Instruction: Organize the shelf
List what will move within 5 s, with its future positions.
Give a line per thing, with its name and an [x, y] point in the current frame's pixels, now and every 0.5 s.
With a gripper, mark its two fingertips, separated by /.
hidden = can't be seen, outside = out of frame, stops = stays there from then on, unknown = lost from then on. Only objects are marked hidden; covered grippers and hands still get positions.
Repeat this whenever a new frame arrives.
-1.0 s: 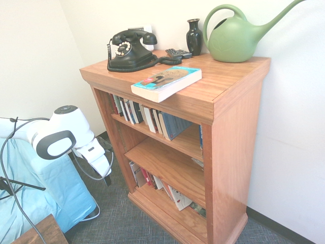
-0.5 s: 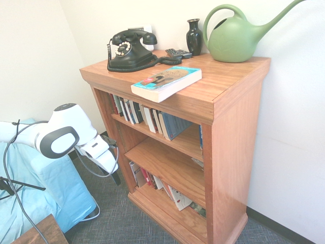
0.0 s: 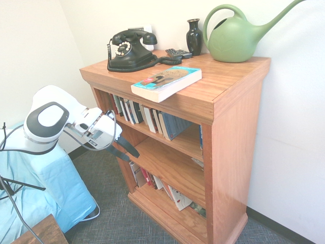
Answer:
turquoise and gold paperback book: [167, 83] [167, 83] [167, 83] [167, 83] [167, 83] [167, 83] [164, 79] [162, 76] [156, 80] [146, 95] [136, 111]
gripper: [137, 151]/[128, 155] [138, 112]/[135, 127] [142, 95]/[144, 114] [145, 83]/[148, 104] [159, 80]/[160, 100] [159, 79]/[160, 96] [160, 82]/[160, 89] [161, 81]/[162, 85] [148, 81]/[148, 85] [132, 97]/[132, 100] [121, 115]/[121, 118]

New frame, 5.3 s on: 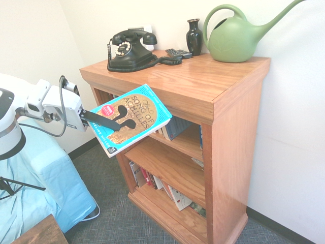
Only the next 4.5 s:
turquoise and gold paperback book: [129, 120] [133, 135] [138, 148] [147, 149] [157, 144] [164, 140] [169, 134] [174, 130] stops
gripper: [118, 128]/[117, 130] [119, 149]/[118, 149] [129, 159]/[128, 158] [138, 155]/[137, 155] [148, 152]/[146, 151] [155, 146]/[153, 145] [162, 139]/[160, 138] [167, 133]/[165, 132] [168, 131]/[167, 131] [169, 131]/[164, 129]

